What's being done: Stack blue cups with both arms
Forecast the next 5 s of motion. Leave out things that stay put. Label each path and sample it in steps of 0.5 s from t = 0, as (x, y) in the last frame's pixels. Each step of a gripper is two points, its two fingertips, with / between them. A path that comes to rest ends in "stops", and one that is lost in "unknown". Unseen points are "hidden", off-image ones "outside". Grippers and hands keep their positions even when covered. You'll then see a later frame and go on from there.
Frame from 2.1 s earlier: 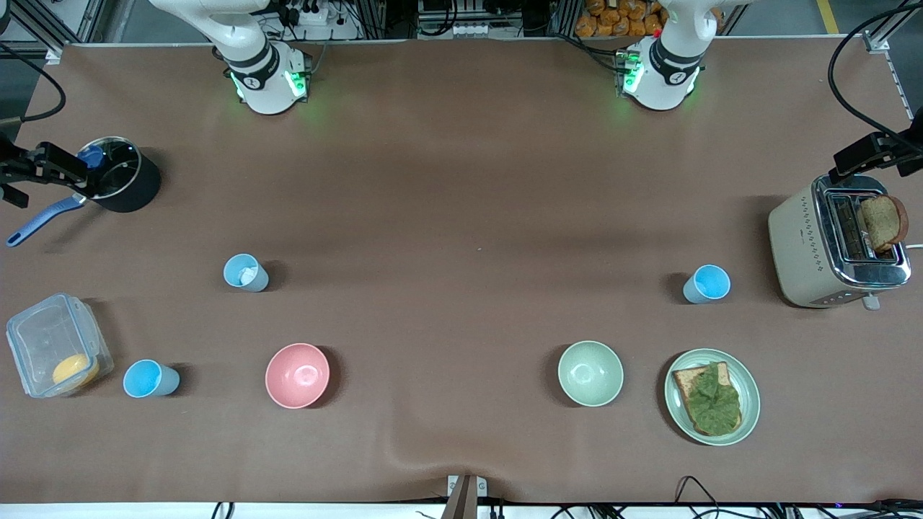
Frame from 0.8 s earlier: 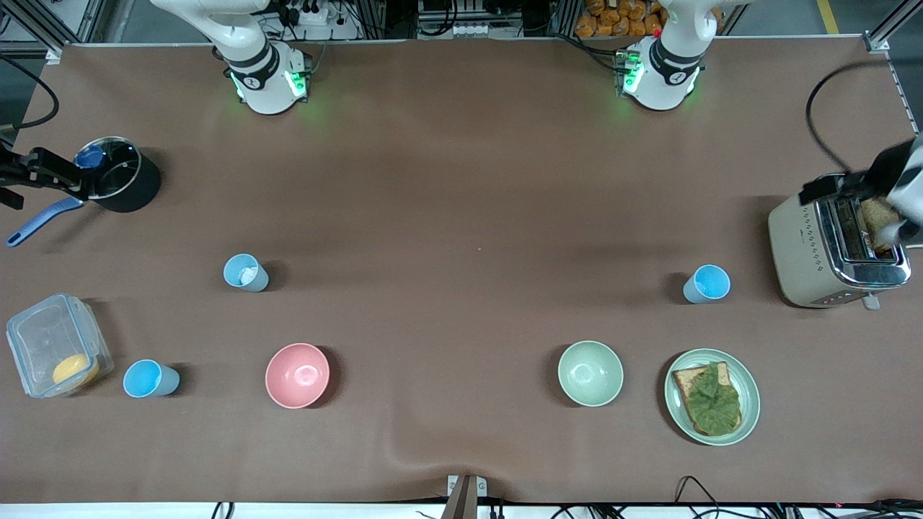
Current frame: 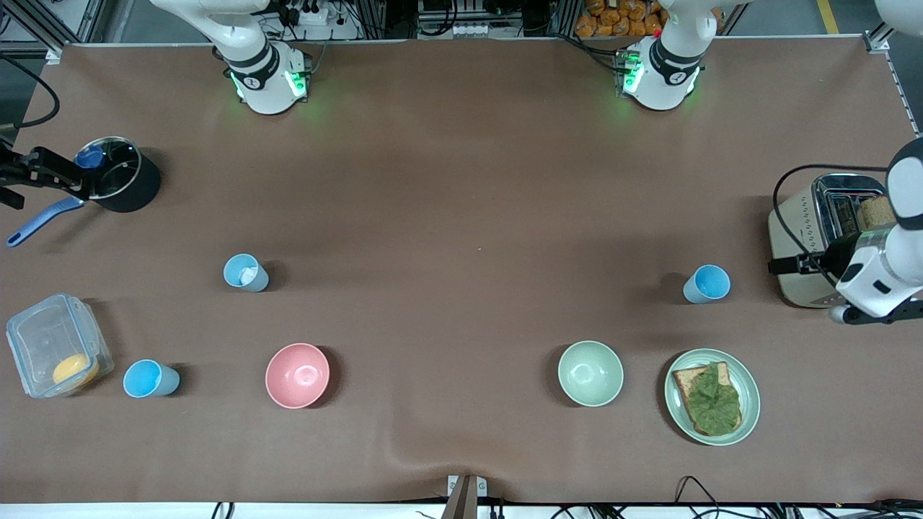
bright blue cup: (707, 284) (707, 284) (707, 284) (707, 284) (707, 284) (707, 284) (707, 283) (707, 282) (709, 280) (716, 278) (729, 274)
robot's left gripper: (773, 267)/(819, 261) (778, 290)/(820, 281) (771, 297)/(809, 287) (746, 300)/(784, 293) (723, 295)/(759, 290) (705, 286)/(741, 282) (702, 284)/(727, 281) (714, 282)/(716, 282) (715, 282)/(716, 282) (725, 284)/(726, 283) (739, 278)/(740, 278)

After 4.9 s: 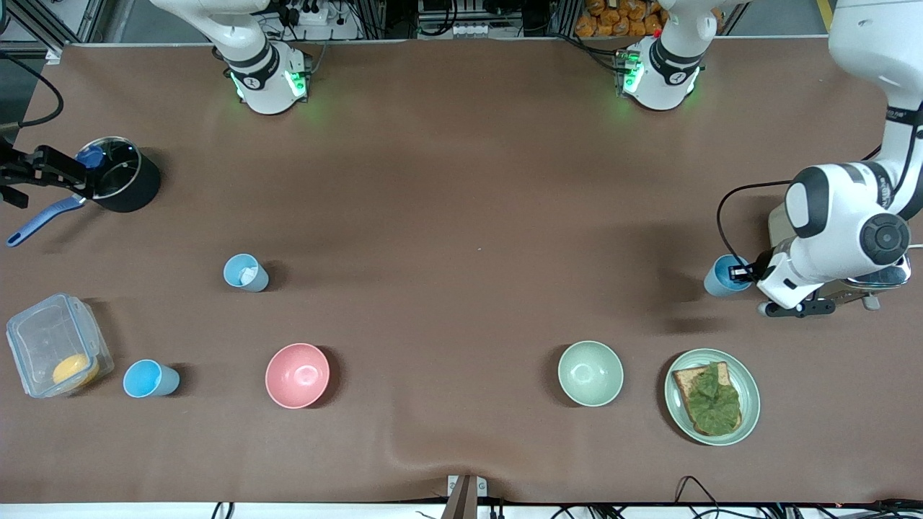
bright blue cup: (727, 275) (747, 262) (762, 246) (767, 234) (772, 222) (777, 209) (761, 212) (751, 214) (731, 215) (701, 211) (672, 208)
robot's left gripper: (737, 279)/(738, 279) (757, 265)/(759, 265) (771, 248)/(773, 248) (781, 231)/(783, 231) (790, 217)/(792, 217) (788, 211)/(790, 210) (769, 212)/(771, 211) (762, 215)/(764, 214) (735, 216)/(736, 215) (708, 213)/(710, 212) (676, 208)/(678, 207)
robot's right gripper: (28, 202)/(89, 193) (29, 202)/(89, 193) (113, 225)/(165, 211) (192, 273)/(235, 260) (237, 269)/(276, 261) (256, 276)/(270, 274) (258, 272)/(259, 272) (348, 251)/(350, 251) (442, 241)/(443, 242) (458, 246)/(463, 248) (445, 248)/(477, 255)

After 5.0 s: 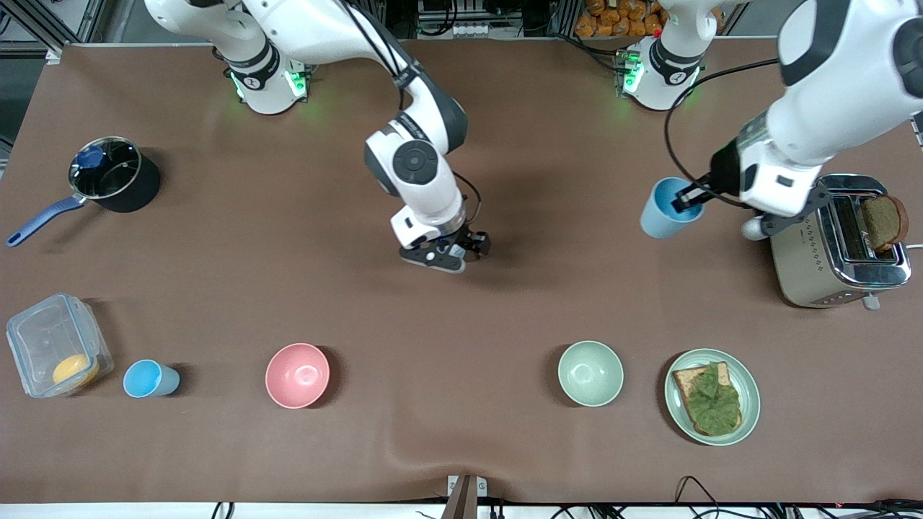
bright blue cup: (671, 208) (606, 212) (537, 226) (488, 243) (462, 241) (444, 236) stops
robot's left gripper: (674, 208)/(676, 207) (611, 211)/(613, 210) (545, 223)/(546, 222) (501, 241)/(503, 240) (472, 237)/(473, 236) (453, 232)/(454, 231) (454, 228)/(455, 227) (455, 228)/(456, 227) (460, 235)/(467, 229) (471, 242)/(501, 214) (577, 239)/(618, 210)
robot's right gripper: (444, 248)/(476, 256) (361, 259)/(404, 263) (236, 261)/(284, 261) (156, 231)/(208, 227) (54, 206)/(111, 197) (34, 205)/(92, 191) (24, 206)/(83, 193) (30, 203)/(88, 197) stops

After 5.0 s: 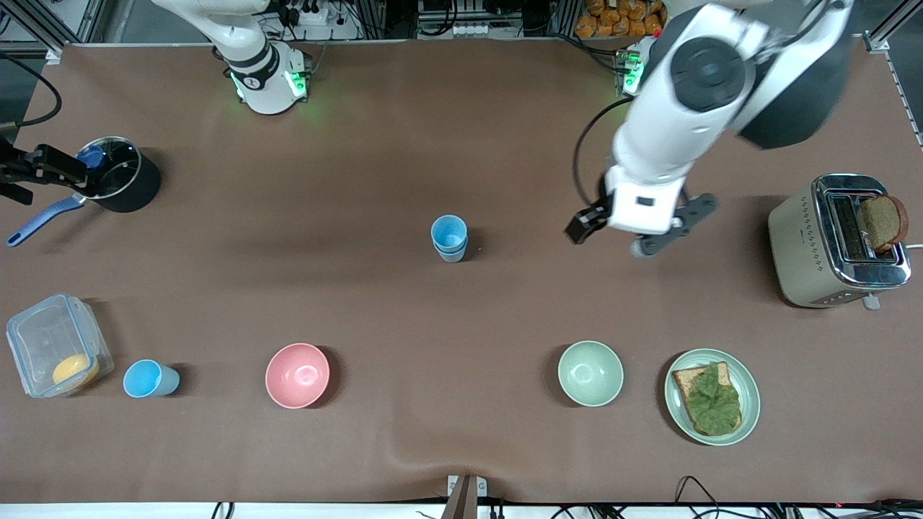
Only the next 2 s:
robot's left gripper: (580, 238)/(621, 210) (688, 214)/(741, 194) (777, 161)/(841, 156) (791, 146)/(857, 150) (787, 166)/(852, 170)

